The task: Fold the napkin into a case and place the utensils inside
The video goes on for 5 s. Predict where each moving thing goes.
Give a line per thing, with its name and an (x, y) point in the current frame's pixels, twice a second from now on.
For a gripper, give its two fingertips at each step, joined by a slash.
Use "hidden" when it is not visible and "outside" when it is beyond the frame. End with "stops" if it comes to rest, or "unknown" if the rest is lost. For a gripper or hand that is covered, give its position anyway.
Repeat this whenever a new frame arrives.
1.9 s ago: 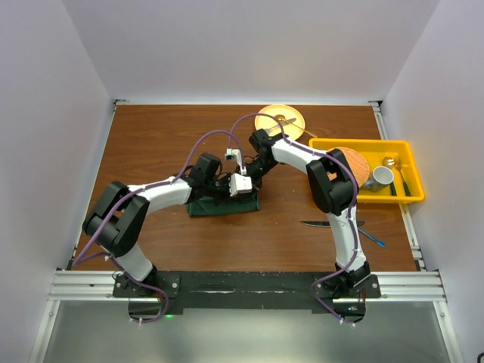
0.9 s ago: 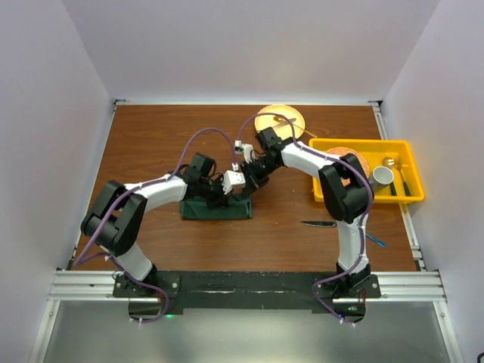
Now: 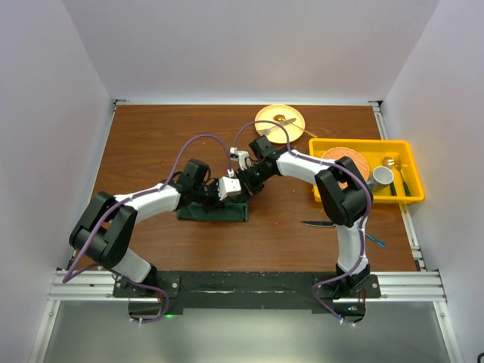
robot's left gripper: (225, 206)/(225, 206) (224, 207)/(224, 207) (224, 207)/(224, 207) (224, 208)/(224, 208) (223, 209)/(223, 209) (219, 209)/(219, 209) (216, 211)/(216, 211) (217, 209)/(217, 209) (216, 208)/(216, 208) (218, 208)/(218, 208) (220, 207)/(223, 209)

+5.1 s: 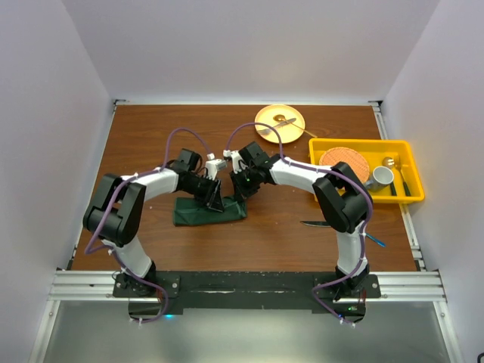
robot's left gripper: (220, 208)/(224, 209) (225, 206)/(227, 207) (224, 208)/(224, 208) (221, 208)/(221, 208) (220, 205)/(220, 205) (219, 205)/(219, 205) (219, 205)/(219, 205) (220, 204)/(220, 204) (226, 203)/(226, 203) stops

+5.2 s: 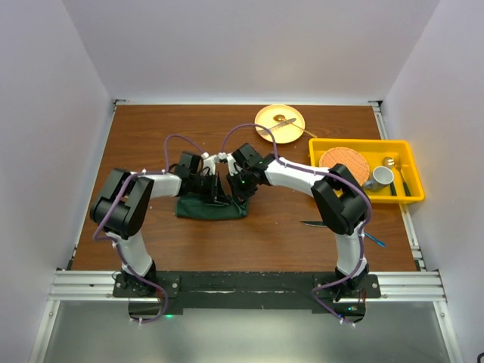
robot's left gripper: (229, 203)/(229, 203) (229, 202)/(229, 202) (229, 202)/(229, 202) (230, 202)/(230, 202) (235, 199)/(235, 199) (230, 201)/(230, 201) (231, 201)/(231, 201) (232, 197)/(232, 197) (233, 197)/(233, 197) (218, 189)/(221, 188) (190, 179)/(196, 186)

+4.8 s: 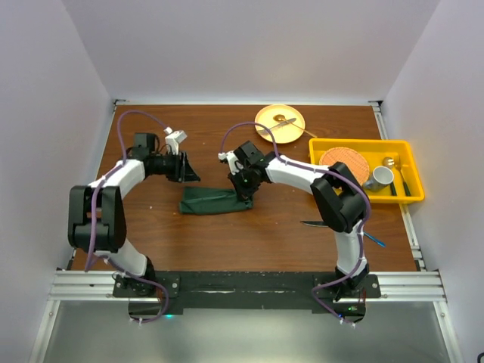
robot's left gripper: (195, 178)/(200, 179) (204, 196)/(207, 206) (209, 200)/(212, 208) (211, 207)/(212, 209) (215, 196)/(215, 196) (217, 194)/(217, 194) (215, 199)/(215, 199) (215, 201)/(215, 201) (219, 200)/(219, 200) stops
robot's right gripper: (240, 199)/(240, 199) (241, 202)/(241, 202) (242, 204)/(242, 204) (242, 205)/(242, 205) (242, 205)/(242, 205) (243, 205)/(243, 205) (244, 204)/(244, 204) (243, 203)/(243, 203) (243, 202)/(243, 202) (241, 190)/(242, 187) (238, 195)/(244, 178)

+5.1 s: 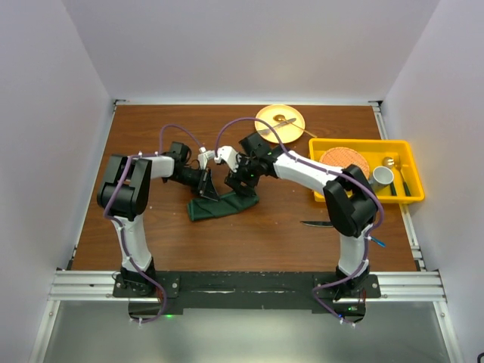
robot's left gripper: (219, 200)/(219, 200) (218, 200)/(218, 200) (217, 200)/(217, 200) (216, 201)/(216, 201) (216, 201)/(216, 201) (215, 201)/(215, 201) (215, 201)/(215, 201) (215, 201)/(215, 201) (215, 201)/(215, 201) (207, 197)/(208, 196) (203, 185)/(204, 186)
robot's right gripper: (238, 194)/(243, 177) (244, 194)/(246, 185) (245, 188)/(245, 187) (246, 196)/(250, 184) (238, 199)/(244, 182) (244, 194)/(246, 188) (234, 192)/(240, 179) (229, 199)/(231, 197) (235, 192)/(237, 192) (238, 199)/(240, 200) (239, 199)/(241, 200)

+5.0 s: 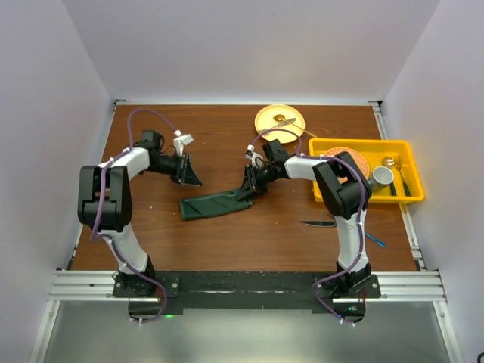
dark green napkin: (216, 205) (216, 205) (217, 205) (217, 206) (218, 207) (214, 187) (209, 173) (206, 183) (207, 189) (207, 190) (214, 197)
robot's left gripper: (201, 184)/(202, 184) (214, 205)/(215, 205) (209, 179)/(213, 183) (221, 189)/(224, 193) (226, 197)/(226, 197) (222, 179)/(222, 179) (217, 160)/(217, 160) (216, 181)/(216, 182) (224, 190)/(226, 198) (190, 171)/(190, 171) (193, 190)/(193, 190)
robot's right gripper: (239, 199)/(241, 200) (239, 199)/(241, 200) (240, 199)/(242, 199) (241, 199)/(242, 199) (241, 199)/(242, 199) (247, 179)/(255, 180) (259, 164)/(268, 164) (259, 161)/(269, 160) (252, 162)/(260, 160) (225, 164)/(228, 162) (238, 195)/(241, 194)

